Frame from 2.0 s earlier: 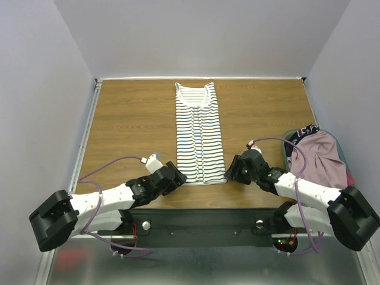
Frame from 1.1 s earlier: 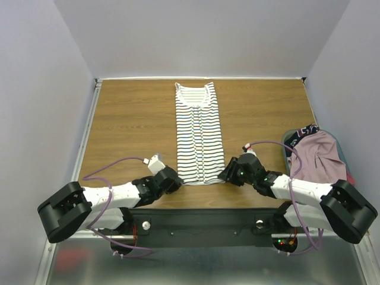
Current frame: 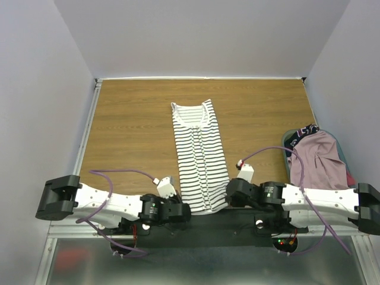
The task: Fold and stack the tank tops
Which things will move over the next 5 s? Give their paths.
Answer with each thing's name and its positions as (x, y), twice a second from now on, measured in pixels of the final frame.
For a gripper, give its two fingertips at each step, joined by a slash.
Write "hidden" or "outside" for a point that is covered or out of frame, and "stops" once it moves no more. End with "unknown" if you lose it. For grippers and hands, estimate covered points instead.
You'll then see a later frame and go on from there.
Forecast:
black and white striped tank top: (199, 160) (198, 150) (197, 142) (196, 137) (195, 133) stops
robot's left gripper: (187, 209)/(187, 209) (185, 189)/(185, 189) (178, 161)/(178, 161) (178, 134)/(178, 134) (174, 128)/(180, 126) (179, 121)/(184, 119) (166, 126)/(171, 123) (168, 131)/(173, 128) (169, 132)/(175, 129) (167, 130)/(173, 126) (166, 131)/(172, 128)
robot's right gripper: (227, 199)/(227, 199) (220, 177)/(220, 177) (220, 159)/(221, 159) (215, 130)/(215, 130) (208, 125)/(222, 126) (205, 122)/(220, 123) (205, 124)/(217, 124) (208, 122)/(217, 122) stops

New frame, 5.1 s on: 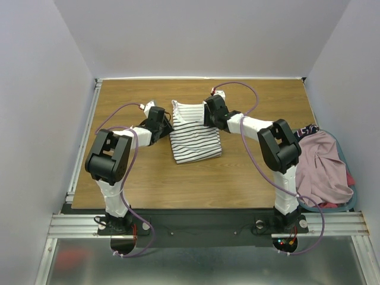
black and white striped tank top: (195, 133) (195, 133) (196, 133) (196, 132) (198, 131) (199, 131) (199, 131) (198, 131) (199, 134) (199, 153) (199, 153)
robot's left gripper: (167, 131)/(173, 127) (171, 129)/(173, 128) (173, 128)/(174, 128) (176, 122)/(176, 122) (182, 115)/(183, 114) (181, 122)/(182, 122) (172, 109)/(177, 106) (186, 146)/(187, 146) (191, 151)/(192, 151) (184, 173)/(187, 171) (177, 193)/(185, 187)
robot's right gripper: (207, 121)/(216, 120) (207, 122)/(215, 122) (210, 122)/(211, 122) (210, 116)/(211, 116) (214, 114)/(215, 114) (213, 118)/(224, 119) (216, 120)/(229, 121) (212, 149)/(218, 149) (219, 157)/(221, 157) (228, 174)/(233, 174) (228, 183)/(236, 185)

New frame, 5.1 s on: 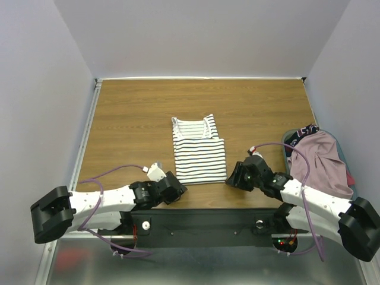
black and white striped tank top: (199, 153) (199, 153) (199, 153) (199, 161) (196, 173) (192, 168) (192, 145) (191, 132) (194, 147) (188, 137) (188, 136)
robot's left gripper: (177, 194)/(185, 188) (173, 192)/(181, 183) (177, 182)/(182, 177) (184, 185)/(184, 185) (197, 213)/(197, 213) (186, 180)/(186, 180) (166, 140)/(166, 140) (171, 121)/(171, 121) (173, 137)/(173, 137) (172, 116)/(173, 115) (161, 113)/(169, 105)
robot's right gripper: (226, 182)/(234, 185) (220, 179)/(228, 182) (219, 178)/(225, 180) (225, 182)/(226, 183) (224, 201)/(224, 201) (214, 168)/(215, 168) (210, 126)/(211, 126) (205, 116)/(206, 116) (213, 133)/(213, 133) (210, 123)/(217, 124) (208, 117)/(220, 119)

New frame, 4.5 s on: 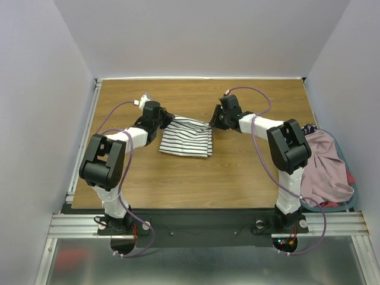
robot's left gripper: (173, 116)/(173, 116) (162, 115)/(171, 107) (173, 131)/(173, 131) (174, 138)/(174, 138) (172, 125)/(172, 125) (176, 119)/(178, 117) (170, 144)/(171, 143) (173, 145)/(174, 144) (168, 134)/(176, 129) (161, 133)/(171, 130) (169, 133)/(171, 132)
robot's right gripper: (211, 124)/(215, 125) (209, 117)/(222, 119) (185, 123)/(192, 122) (185, 118)/(192, 119) (203, 129)/(209, 131) (200, 142)/(205, 145) (200, 128)/(205, 131) (207, 127)/(212, 130) (197, 129)/(202, 131) (200, 130)/(205, 132) (203, 132)/(209, 134)

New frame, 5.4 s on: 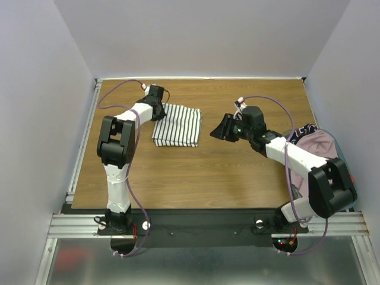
black and white striped tank top: (178, 126) (148, 103) (125, 94) (123, 92) stops
pink tank top: (320, 170) (320, 170) (320, 170) (320, 170) (320, 170) (320, 170) (320, 170) (319, 170) (319, 171) (318, 171) (313, 157)
robot's left gripper: (159, 117)/(159, 117) (127, 92)/(127, 92) (104, 87)/(104, 87) (103, 83)/(104, 82) (98, 81)/(108, 77) (141, 65)/(152, 60) (212, 130)/(225, 131) (200, 133)/(213, 136) (199, 143)/(211, 147) (199, 145)/(211, 149) (195, 142)/(208, 146)
robot's right gripper: (209, 135)/(215, 136) (217, 145)/(223, 145) (219, 146)/(226, 146) (219, 148)/(226, 149) (219, 149)/(226, 149) (224, 142)/(233, 143) (264, 123)/(278, 130) (307, 130)/(318, 141) (313, 142)/(323, 154) (315, 152)/(316, 153) (321, 121)/(321, 121)

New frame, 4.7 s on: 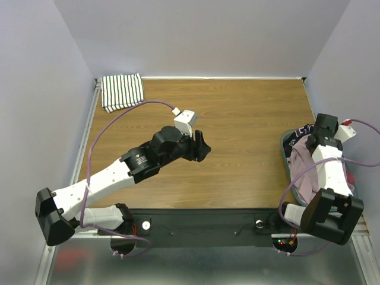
pink tank top: (317, 170) (311, 150) (225, 141) (181, 145) (168, 157) (166, 158) (168, 160) (177, 164) (189, 153) (185, 125) (193, 134)
robot's left gripper: (198, 144)/(210, 149) (190, 139)/(203, 143) (169, 127)/(182, 125) (160, 145)/(172, 140) (155, 150)/(167, 144) (173, 132)/(187, 132) (175, 135)/(189, 138) (183, 145)/(193, 149) (186, 127)/(186, 127) (145, 86)/(145, 86) (162, 83)/(162, 83)
robot's right gripper: (316, 150)/(316, 150) (317, 103)/(317, 103) (226, 92)/(226, 92) (208, 118)/(225, 119) (195, 150)/(208, 148) (195, 173)/(206, 172) (198, 171)/(199, 171) (214, 171)/(215, 171) (221, 139)/(221, 139) (236, 87)/(237, 87) (231, 79)/(232, 78)

